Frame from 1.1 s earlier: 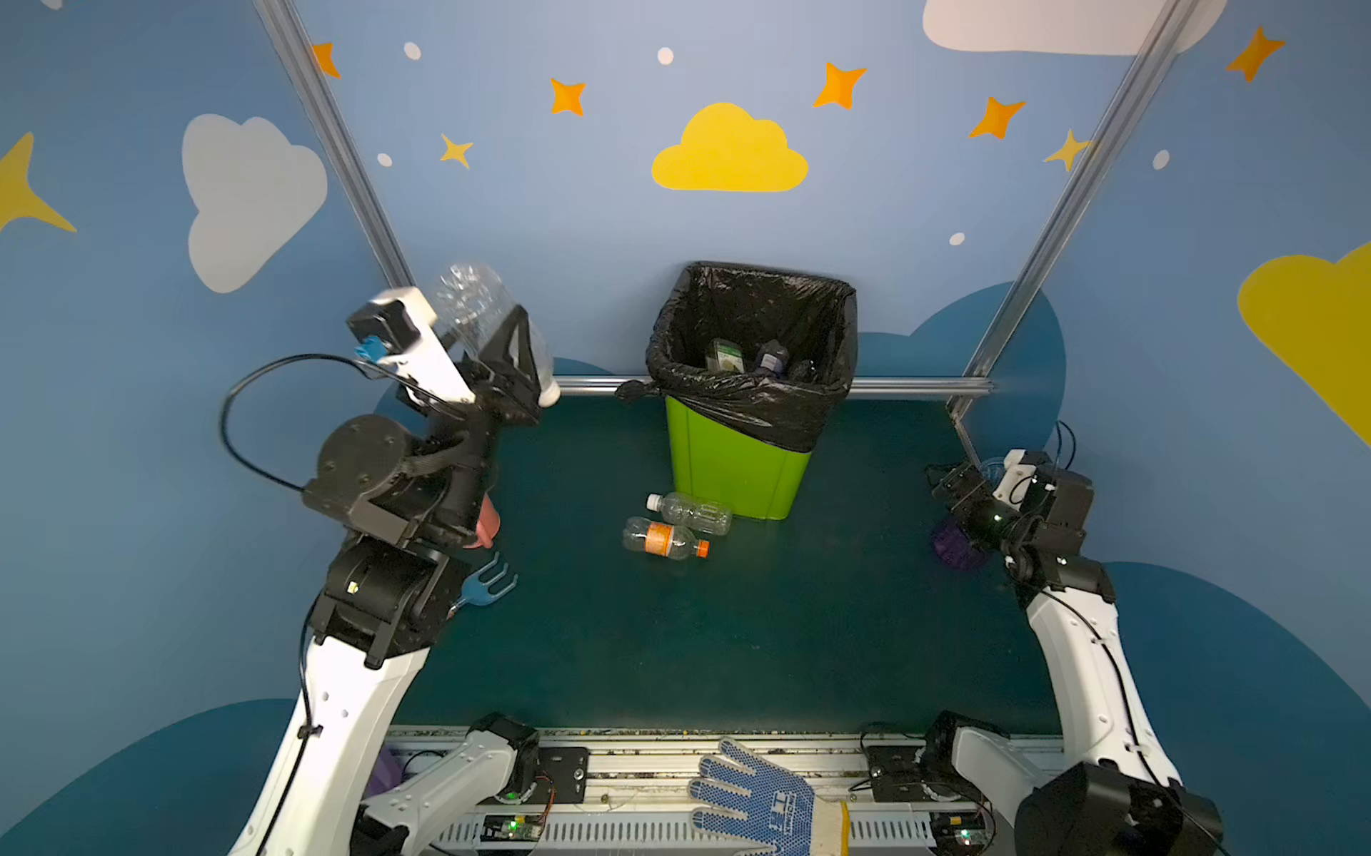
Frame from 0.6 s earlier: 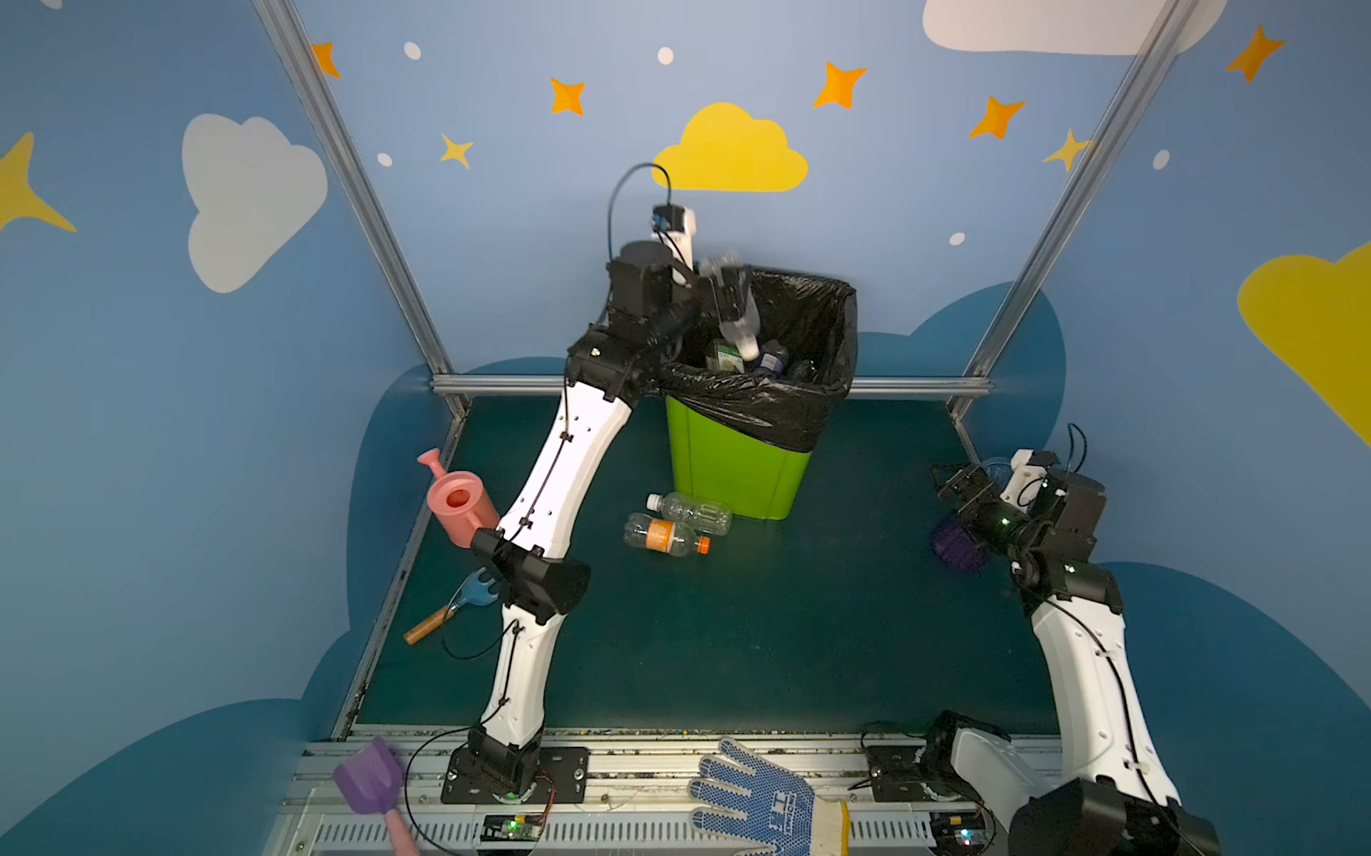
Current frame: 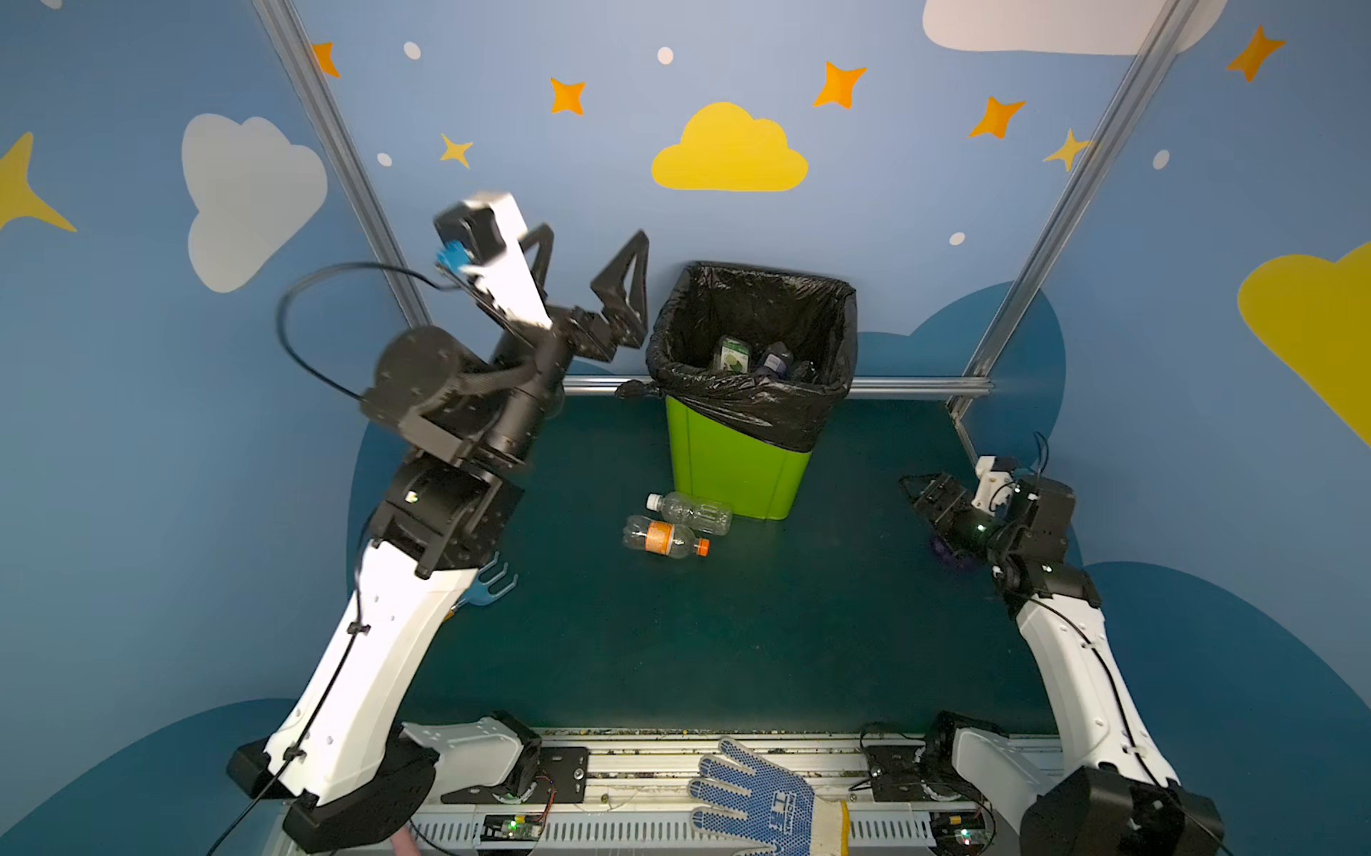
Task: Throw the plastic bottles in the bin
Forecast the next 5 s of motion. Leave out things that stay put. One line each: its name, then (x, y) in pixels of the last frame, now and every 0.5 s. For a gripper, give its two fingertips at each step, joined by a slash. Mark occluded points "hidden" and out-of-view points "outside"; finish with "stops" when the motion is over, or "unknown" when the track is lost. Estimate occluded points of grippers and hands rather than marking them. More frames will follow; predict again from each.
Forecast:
bottle with orange label: (664, 539) (664, 539) (664, 539) (662, 542) (653, 552) (653, 554) (691, 473) (765, 348) (863, 246) (797, 325) (784, 342)
left gripper: (544, 227)/(643, 233) (561, 481)/(578, 469) (538, 550)/(553, 544) (538, 553)/(553, 549) (538, 556)/(553, 552) (536, 561)/(551, 555) (549, 571)/(565, 575) (570, 569)/(588, 587) (593, 535)/(614, 563) (604, 537)/(622, 563) (640, 521)/(645, 549)
right gripper: (908, 499)/(902, 477) (775, 537)/(767, 509) (679, 539)/(677, 511) (647, 557)/(653, 525) (641, 567)/(651, 537) (642, 567)/(654, 542) (679, 492)/(703, 472) (747, 370)/(790, 359) (842, 248)/(909, 247) (890, 277)/(982, 252) (905, 374)/(970, 345)

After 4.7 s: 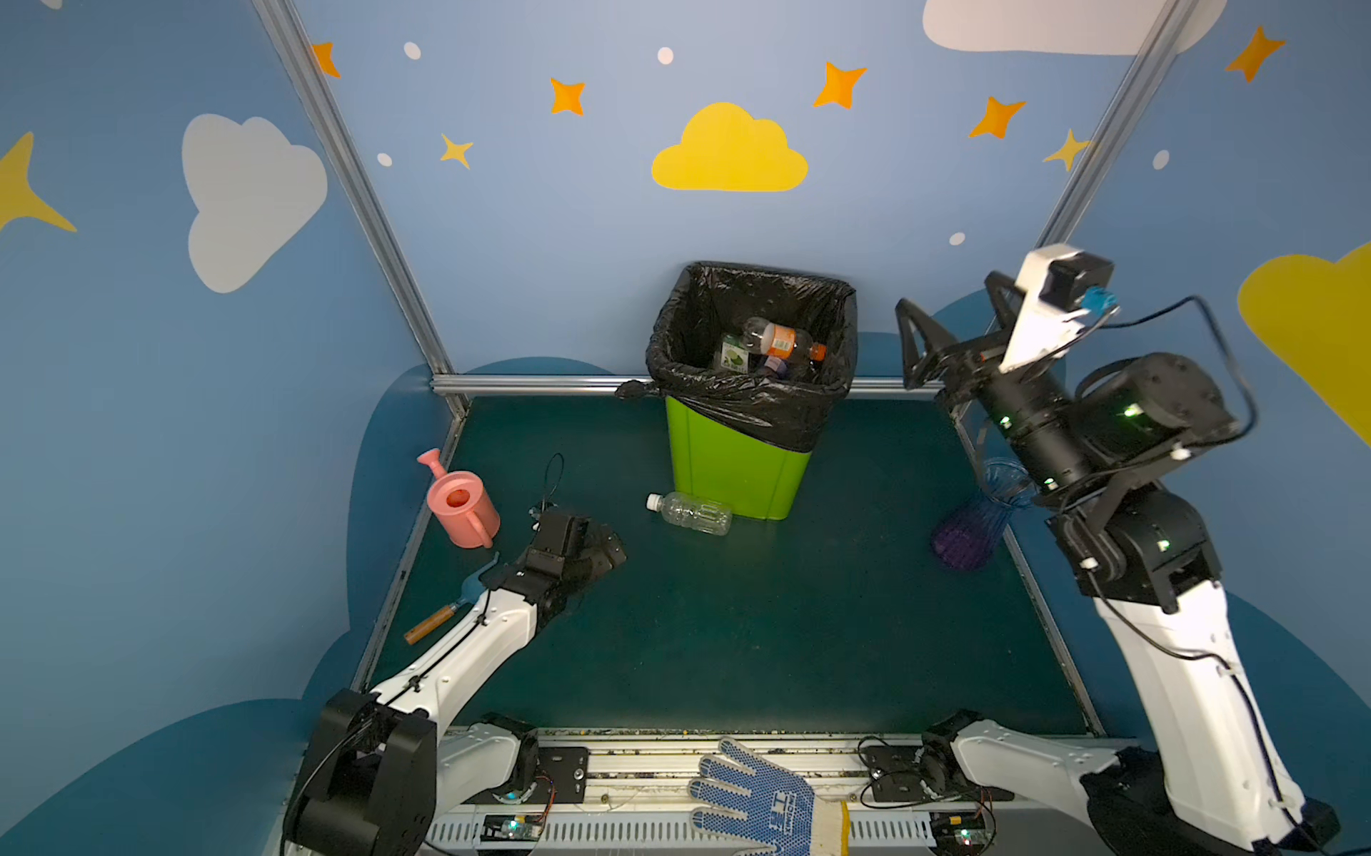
clear bottle with white cap: (690, 511) (690, 511) (690, 511) (690, 511) (677, 510) (578, 412) (428, 250) (736, 326) (748, 357) stops
left gripper: (611, 535)/(625, 559) (654, 515)/(655, 544) (698, 494)/(685, 529) (700, 496)/(690, 529) (688, 496)/(679, 527) (592, 401)/(592, 416) (446, 242)/(461, 233) (679, 284)/(718, 267) (611, 300)/(672, 282) (586, 484)/(605, 489) (532, 536)/(554, 544)
right gripper: (902, 300)/(994, 274) (907, 412)/(959, 381) (913, 524)/(923, 488) (916, 524)/(927, 489) (920, 524)/(931, 490) (922, 523)/(932, 489) (923, 522)/(932, 488) (916, 531)/(925, 496) (898, 550)/(906, 516) (876, 555)/(882, 525) (859, 549)/(863, 519)

